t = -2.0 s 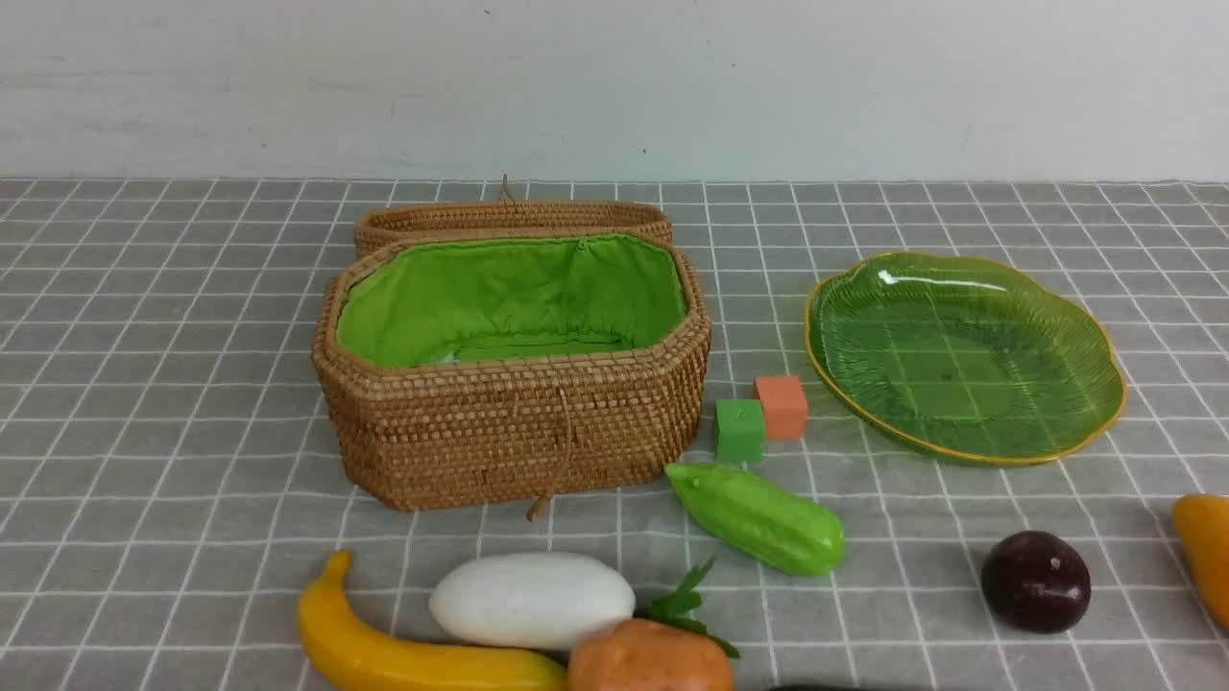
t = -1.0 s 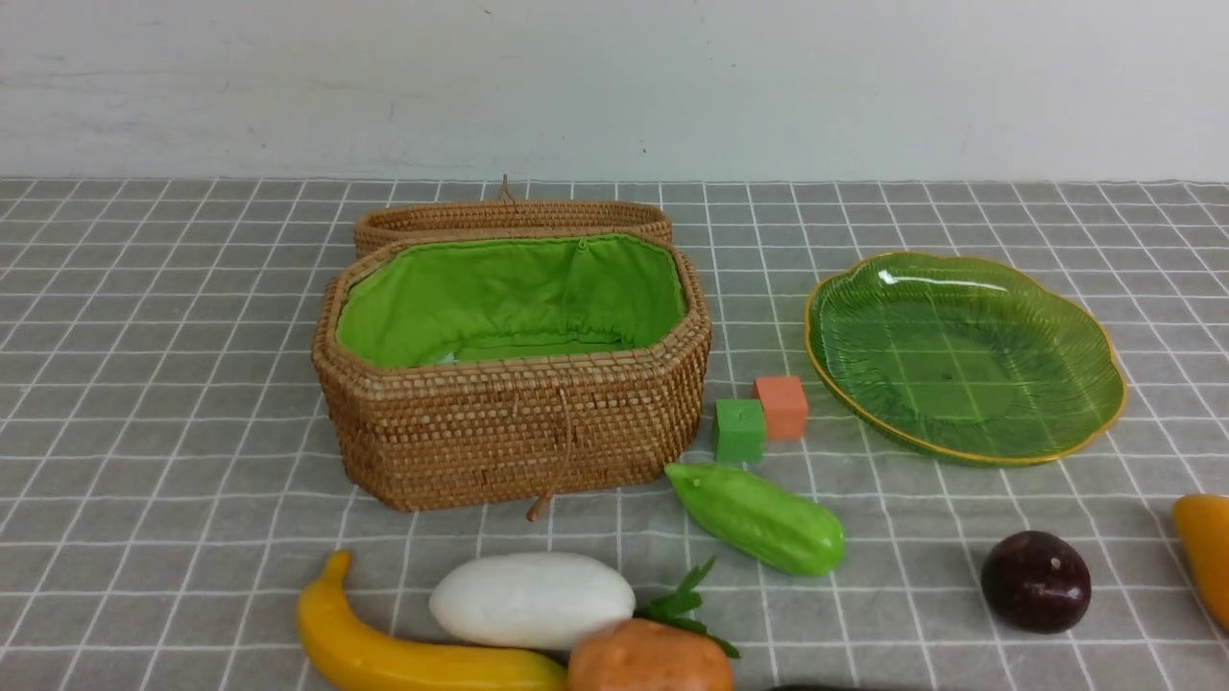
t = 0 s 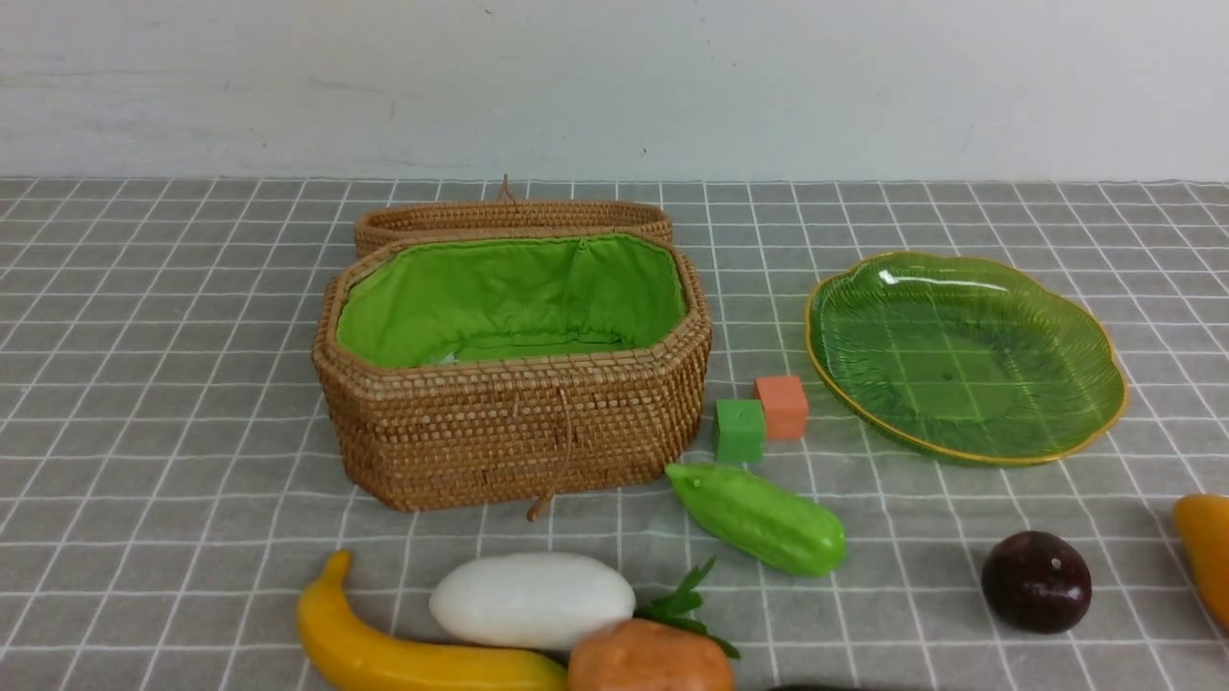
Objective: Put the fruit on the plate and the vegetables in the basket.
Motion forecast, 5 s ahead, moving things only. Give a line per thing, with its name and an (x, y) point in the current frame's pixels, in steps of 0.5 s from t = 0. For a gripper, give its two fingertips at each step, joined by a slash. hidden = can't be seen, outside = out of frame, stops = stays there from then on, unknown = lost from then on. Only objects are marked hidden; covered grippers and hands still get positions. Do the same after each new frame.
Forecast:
purple eggplant: (835, 689) (835, 689) (835, 689) (810, 647) (686, 437) (561, 226) hidden hidden hidden hidden hidden
orange-brown potato: (651, 668) (651, 668) (651, 668) (651, 668) (651, 668) (651, 668) (651, 668) (651, 668) (651, 668) (674, 524) (561, 339)
white radish with leaves: (547, 601) (547, 601) (547, 601) (547, 601) (547, 601) (547, 601) (547, 601) (547, 601) (547, 599) (657, 591) (578, 449)
green cucumber: (759, 518) (759, 518) (759, 518) (759, 518) (759, 518) (759, 518) (759, 518) (759, 518) (759, 518) (759, 528) (754, 555)
robot's right gripper: outside outside (919, 646)/(938, 563) outside (937, 639)/(941, 571) (538, 209)/(574, 170) (526, 261)/(589, 192) outside/(732, 595) outside/(680, 635) (710, 586)/(724, 482) (565, 474)/(598, 403)

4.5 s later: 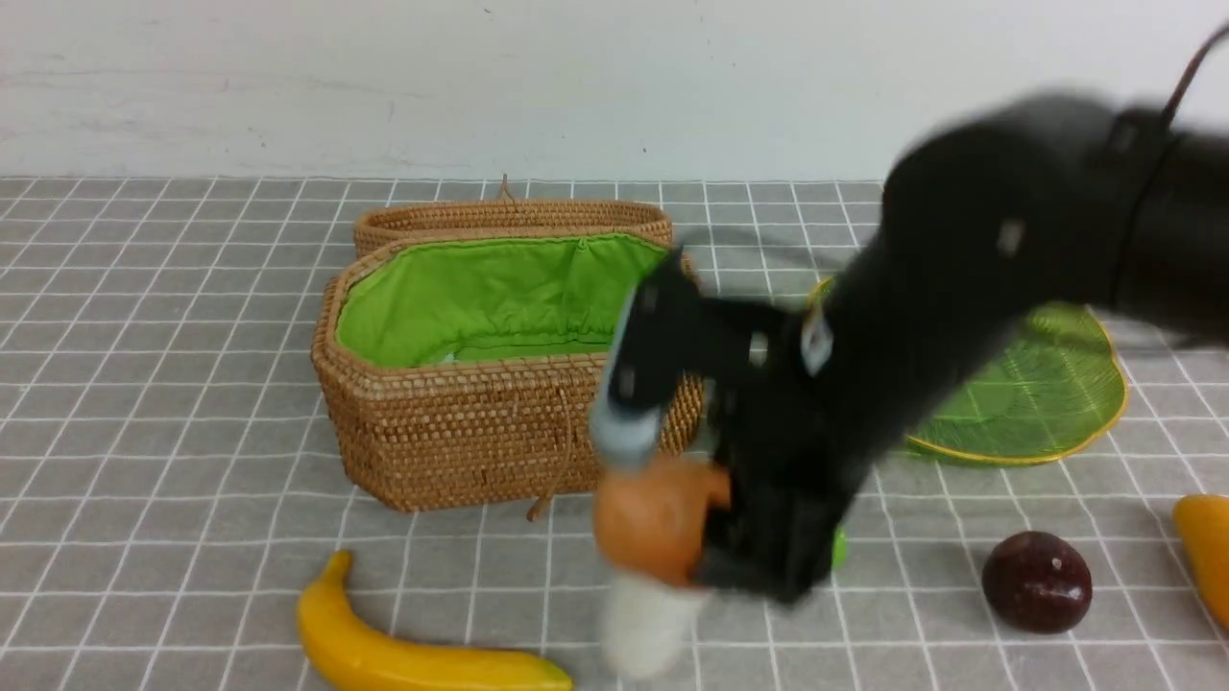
orange-brown potato: (674, 524) (561, 339) (447, 154) (438, 154) (570, 309) (562, 358) (559, 378) stops
white radish with leaves: (657, 591) (578, 449) (499, 307) (457, 259) (595, 330) (590, 321) stops
green cucumber: (759, 528) (754, 555) (749, 582) (749, 574) (749, 578) (749, 578) (731, 544) (629, 430) (504, 312) (484, 330) (484, 330)
robot's right gripper: (710, 586)/(724, 482) (565, 474)/(598, 403) (467, 210)/(521, 144) (437, 208)/(499, 161) (569, 262)/(647, 205) (719, 454)/(771, 369) (751, 634)/(768, 573) (537, 253)/(584, 211) (497, 302)/(573, 258) (1084, 317)/(1196, 312) (1202, 546)/outside

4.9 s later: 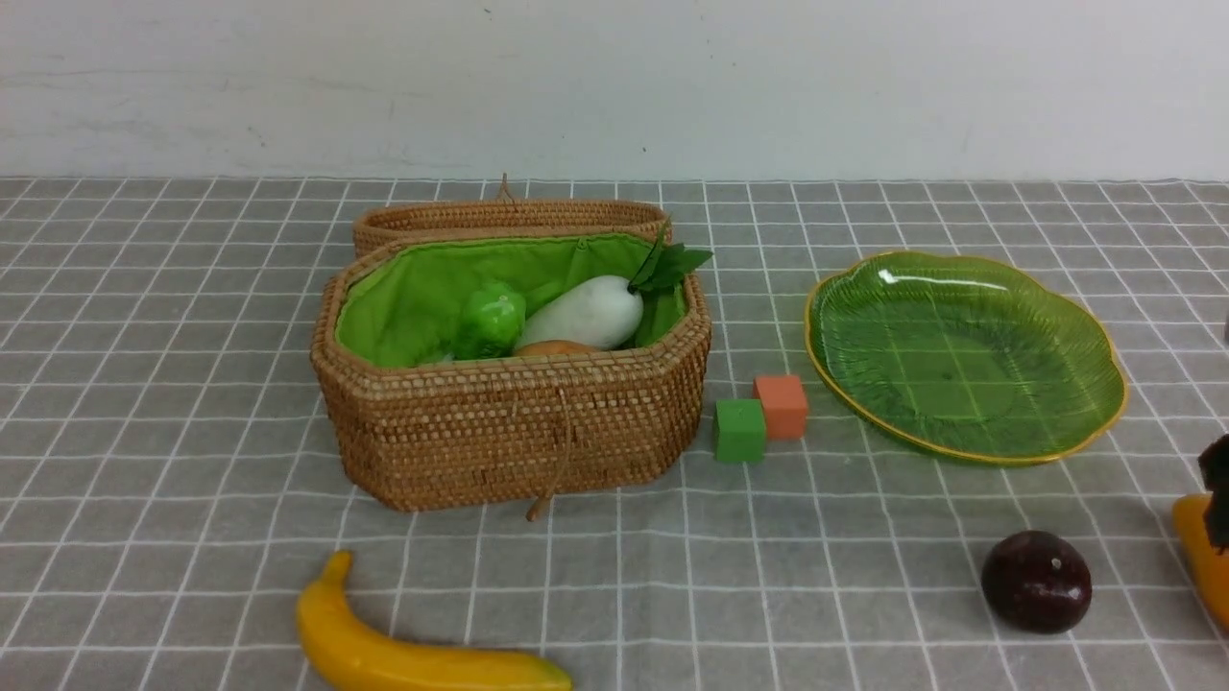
orange mango: (1217, 560) (1148, 499) (1078, 438) (1008, 376) (1014, 367) (1000, 368) stops
dark purple plum: (1037, 582) (1037, 582) (1037, 582) (1037, 582) (1037, 568) (1036, 462) (972, 255) (920, 349) stops
robot's right gripper: (1213, 532)/outside (1195, 572)/outside (1021, 304)/(1097, 303) (978, 352)/(1062, 353) (1007, 460)/(1099, 471) (989, 567)/(1066, 565) (938, 249)/(1009, 247) (895, 327)/(976, 330) (1106, 313)/(1148, 309) outside outside

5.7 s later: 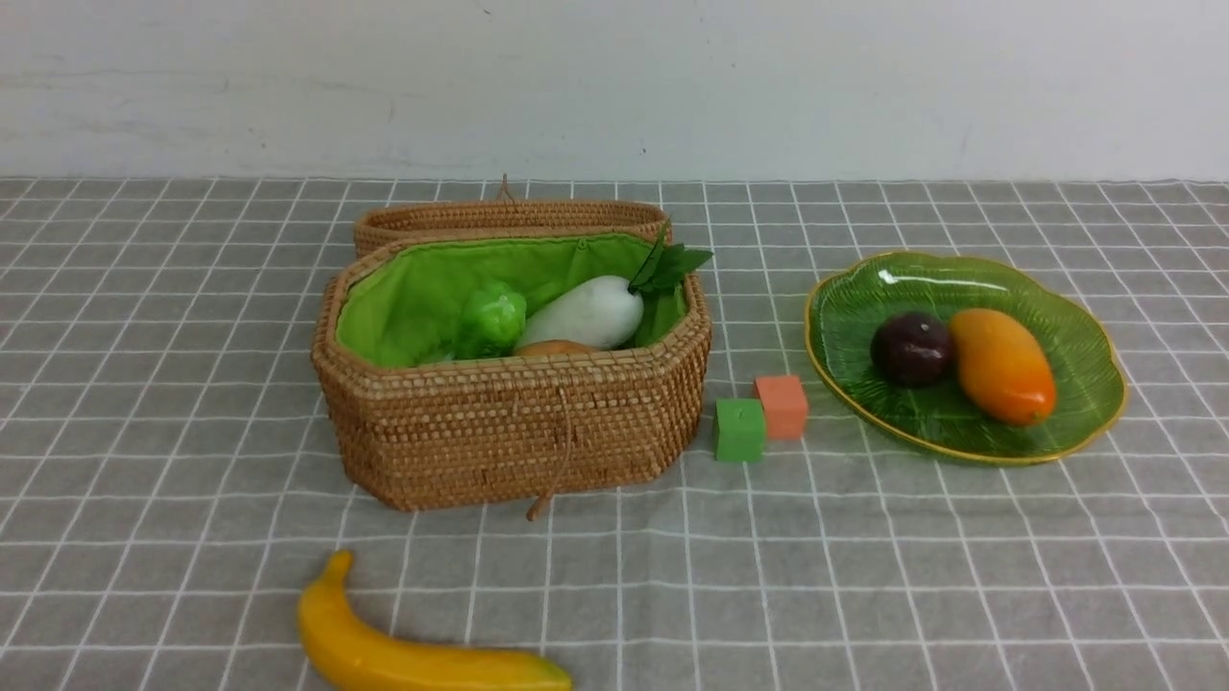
yellow banana: (407, 653) (407, 653) (407, 653) (407, 653) (407, 653) (407, 653) (411, 654) (377, 658) (650, 322) (950, 329) (947, 408)
robot's left gripper: outside outside outside outside outside/(4, 536) (233, 595)/(278, 558) (317, 674)/(383, 623) (303, 639)/(364, 611) (566, 243)/(619, 217) (893, 284)/(938, 264) (854, 313)/(933, 276)

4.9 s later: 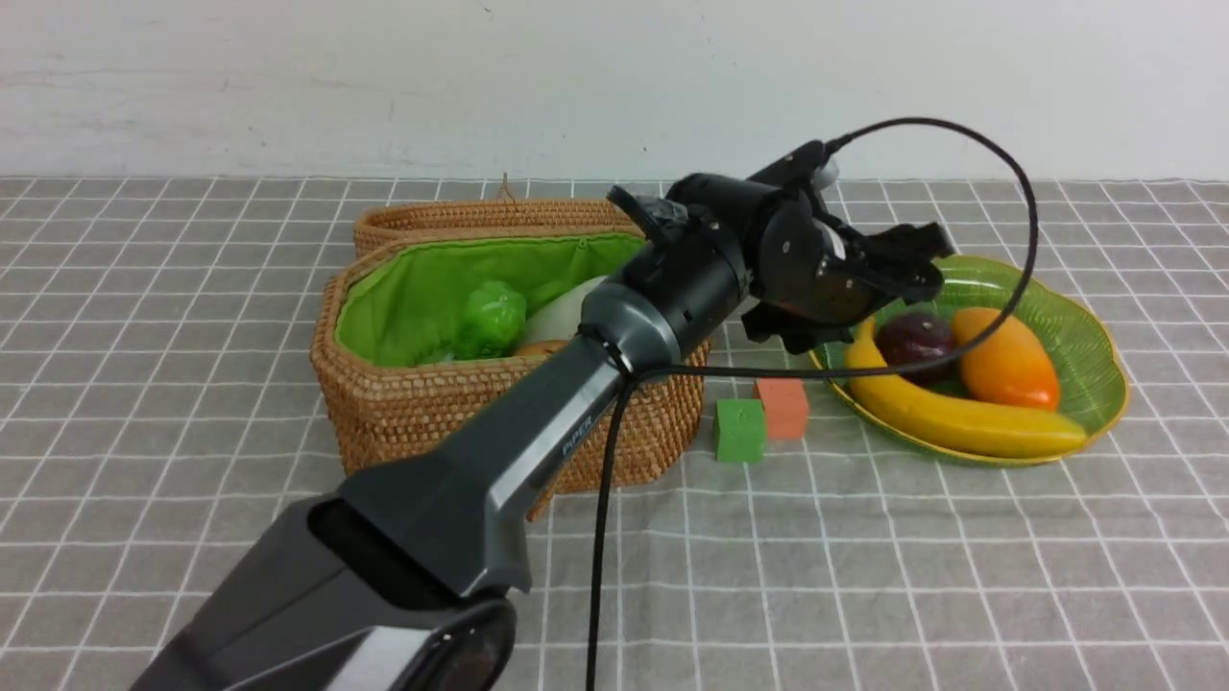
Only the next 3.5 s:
orange mango: (1004, 363) (1034, 352) (1023, 359) stops
robot's left gripper: (853, 325)/(930, 289) outside outside outside (182, 630)/(182, 630) outside outside outside

